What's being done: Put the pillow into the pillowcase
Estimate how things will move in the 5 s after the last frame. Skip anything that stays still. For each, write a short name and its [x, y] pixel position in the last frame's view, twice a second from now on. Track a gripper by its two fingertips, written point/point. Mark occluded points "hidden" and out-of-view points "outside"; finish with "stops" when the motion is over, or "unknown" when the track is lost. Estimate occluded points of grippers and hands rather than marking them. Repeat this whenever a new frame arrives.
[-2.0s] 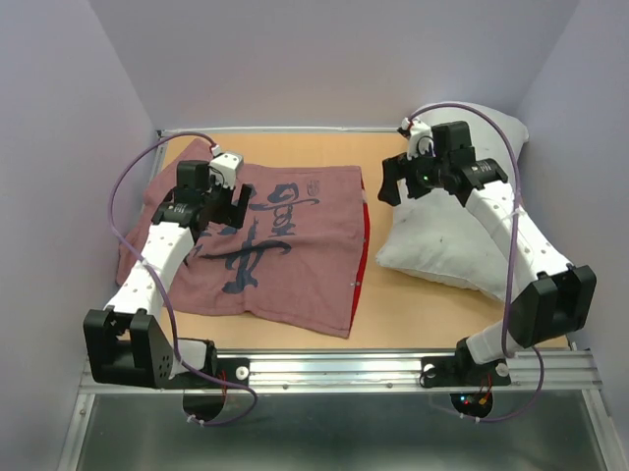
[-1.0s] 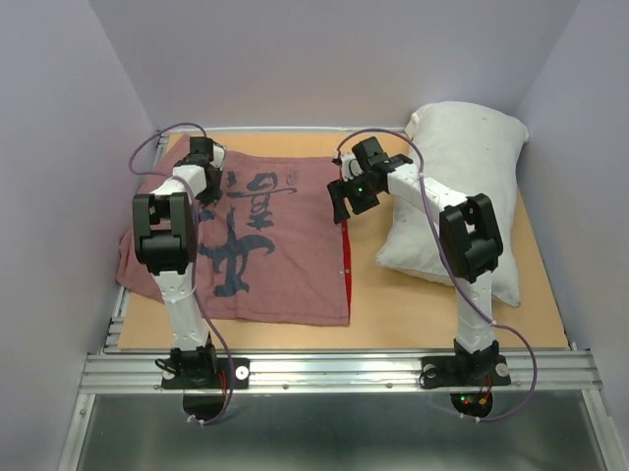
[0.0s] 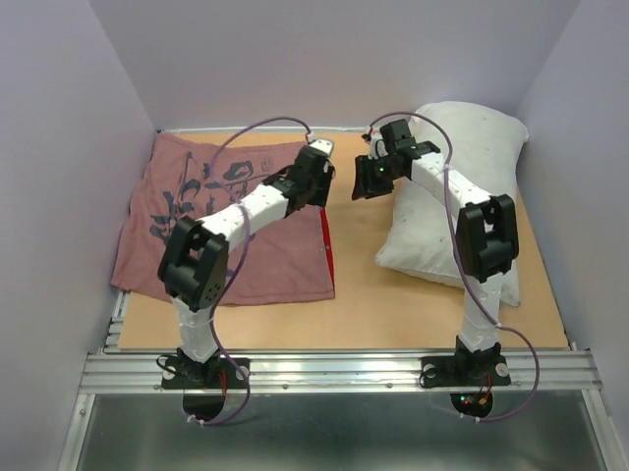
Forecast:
robot's left gripper: [305, 191]/[320, 195] [308, 205]/[319, 208] [313, 210]/[323, 213] [315, 211]/[320, 212] [311, 209]/[312, 210] [296, 210]/[296, 210] [284, 211]/[294, 213] [288, 201]/[306, 205] [309, 210]/[325, 215] [304, 213]/[307, 214] [296, 209]/[296, 209]
robot's right gripper: [353, 199]/[364, 198] [359, 196]/[370, 195] [359, 198]/[370, 198] [359, 198]/[370, 198] [358, 199]/[369, 198] [357, 199]/[368, 199] [354, 202]/[364, 202] [353, 206]/[363, 206] [352, 209]/[360, 209] [353, 212]/[361, 213] [348, 210]/[355, 211]

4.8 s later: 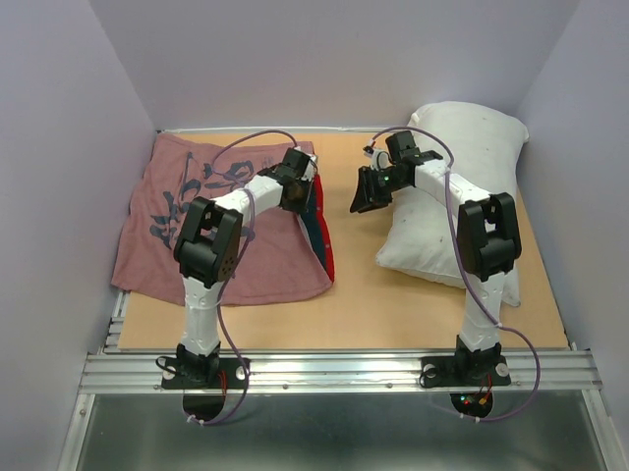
white pillow: [459, 200] [454, 200] [449, 200] [444, 199] [417, 183] [415, 180] [411, 189] [404, 205] [401, 216] [405, 218] [403, 212]
robot's left gripper: [299, 211]/[299, 211] [301, 214]/[301, 214] [302, 220]/[302, 220] [297, 219]/[297, 219] [293, 218]/[293, 218] [295, 218]/[295, 218] [294, 217]/[294, 217] [296, 217]/[296, 217] [296, 217]/[296, 217] [294, 207]/[294, 207] [293, 195]/[293, 195]
robot's right gripper: [351, 211]/[357, 212] [357, 191]/[374, 187] [432, 222]/[456, 197] [399, 221]/[399, 221] [382, 176]/[402, 157] [397, 203]/[403, 175] [386, 208]/[386, 208] [383, 207]/[394, 177] [367, 233]/[361, 203] [395, 202]/[395, 202] [385, 216]/[385, 216]

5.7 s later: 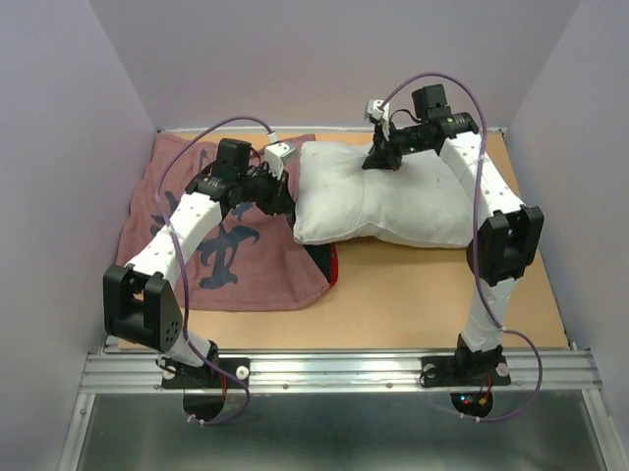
white pillow: [395, 195] [392, 207] [401, 199] [399, 192] [395, 190] [398, 185] [396, 184] [391, 183] [391, 180] [388, 175] [385, 181]
robot's left gripper: [297, 208]/[297, 208] [302, 215]/[302, 215] [289, 230]/[289, 230] [318, 222]/[318, 222] [321, 208]/[321, 208] [316, 240]/[316, 240] [326, 216]/[326, 216] [318, 215]/[318, 215] [317, 215]/[317, 215] [314, 217]/[314, 217] [314, 197]/[316, 204]
robot's right gripper: [361, 166]/[361, 166] [338, 195]/[338, 195] [357, 175]/[357, 175] [341, 185]/[341, 185] [348, 179]/[348, 179] [346, 181]/[346, 181] [333, 185]/[342, 184] [344, 223]/[354, 193] [316, 253]/[318, 237] [303, 206]/[303, 206] [313, 262]/[313, 261]

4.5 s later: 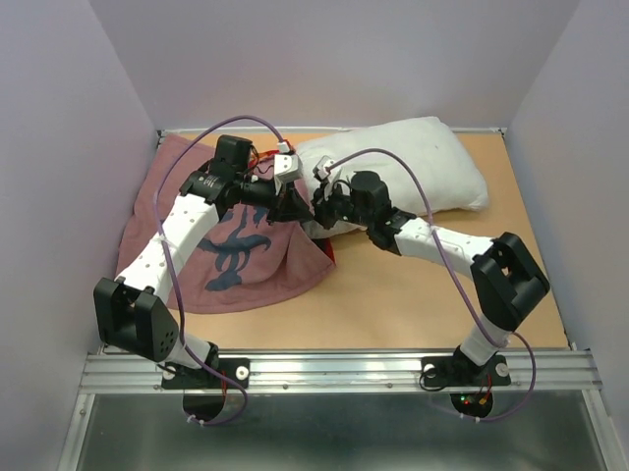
pink patterned pillowcase: [223, 232] [225, 236] [228, 241] [227, 243] [226, 244] [226, 247] [227, 248] [244, 223] stops
white pillow: [388, 175] [384, 182] [380, 191] [378, 194] [378, 199] [383, 211] [389, 220] [427, 201] [432, 202] stops
robot's left gripper: [315, 217]/[315, 217] [313, 195]/[315, 204] [264, 150]/[280, 162] [267, 166]/[279, 172] [276, 184]/[283, 188] [299, 165]/[300, 166] [341, 154]/[342, 155] [328, 135]/[342, 143] [302, 213]/[312, 246] [345, 292]/[340, 314] [350, 284]/[346, 306]
robot's right gripper: [301, 208]/[301, 208] [313, 261]/[314, 260] [342, 222]/[357, 199] [304, 171]/[320, 152] [309, 195]/[309, 194] [305, 205]/[305, 205] [312, 202]/[312, 202] [358, 165]/[358, 165] [381, 177]/[396, 160] [373, 250]/[383, 225] [368, 244]/[375, 229]

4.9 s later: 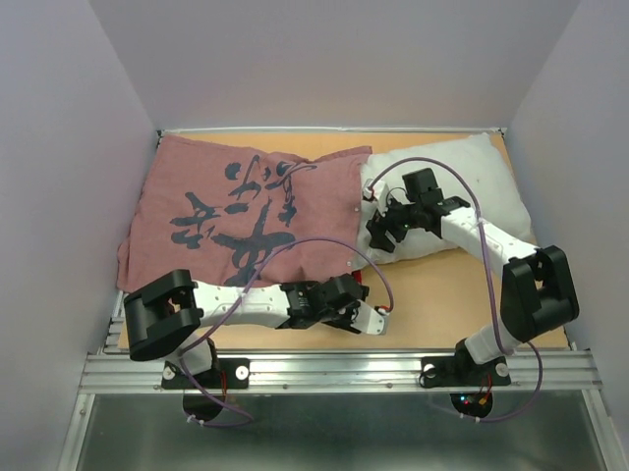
pink patterned pillowcase: [245, 224] [242, 224] [239, 242] [234, 255] [233, 255] [233, 255] [232, 255] [239, 250] [237, 253] [239, 254] [240, 261]
white pillow: [433, 202] [429, 205] [411, 205] [406, 217] [406, 218] [406, 218] [406, 218] [411, 220] [411, 224] [408, 226] [407, 237]
robot's left gripper: [348, 287]/[344, 309] [353, 268]/[351, 290] [402, 291]/[402, 291] [368, 239]/[373, 271] [315, 225]/[336, 237] [307, 228]/[329, 235] [323, 231]/[324, 231] [367, 213]/[367, 213] [334, 228]/[344, 237] [300, 120]/[328, 134] [304, 173]/[328, 181]
robot's right gripper: [369, 246]/[378, 227] [366, 239]/[366, 239] [341, 221]/[341, 221] [341, 257]/[341, 257] [340, 251]/[340, 251] [338, 247]/[338, 247] [337, 248]/[337, 248] [334, 243]/[334, 243] [350, 240]/[359, 236] [342, 170]/[364, 157] [352, 214]/[352, 214]

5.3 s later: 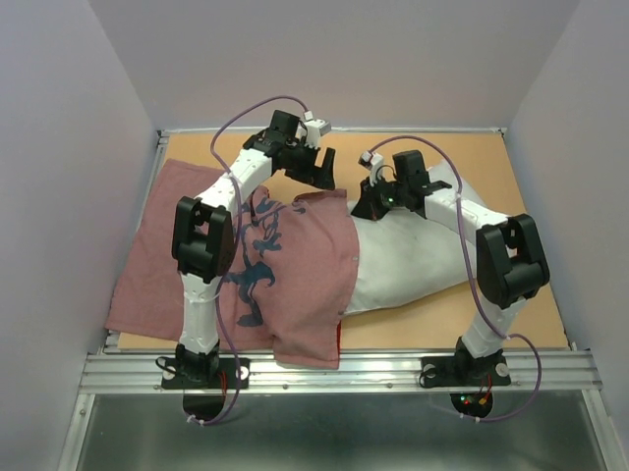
pink patterned pillowcase: [241, 265] [241, 266] [239, 250] [233, 228] [234, 227] [236, 227] [236, 227] [235, 227] [235, 237] [235, 260] [235, 271]
white pillow: [407, 243] [407, 245] [402, 243] [397, 238] [401, 236] [404, 236] [405, 237] [404, 239] [396, 229] [383, 216] [375, 222]
robot's left gripper: [313, 180]/[335, 188] [336, 200]/[337, 200] [373, 162]/[373, 162] [365, 143]/[379, 140] [213, 101]/[244, 116] [261, 262]/[262, 298] [279, 284]/[262, 310] [298, 283]/[282, 302] [337, 275]/[337, 275] [355, 290]/[352, 297] [299, 202]/[313, 213]
robot's right gripper: [352, 216]/[352, 216] [351, 214]/[351, 214] [339, 206]/[339, 206] [351, 188]/[351, 188] [360, 180]/[379, 163] [336, 272]/[346, 242] [330, 277]/[339, 247] [331, 260]/[331, 260] [317, 234]/[317, 234] [316, 263]/[316, 263] [323, 245]/[333, 241]

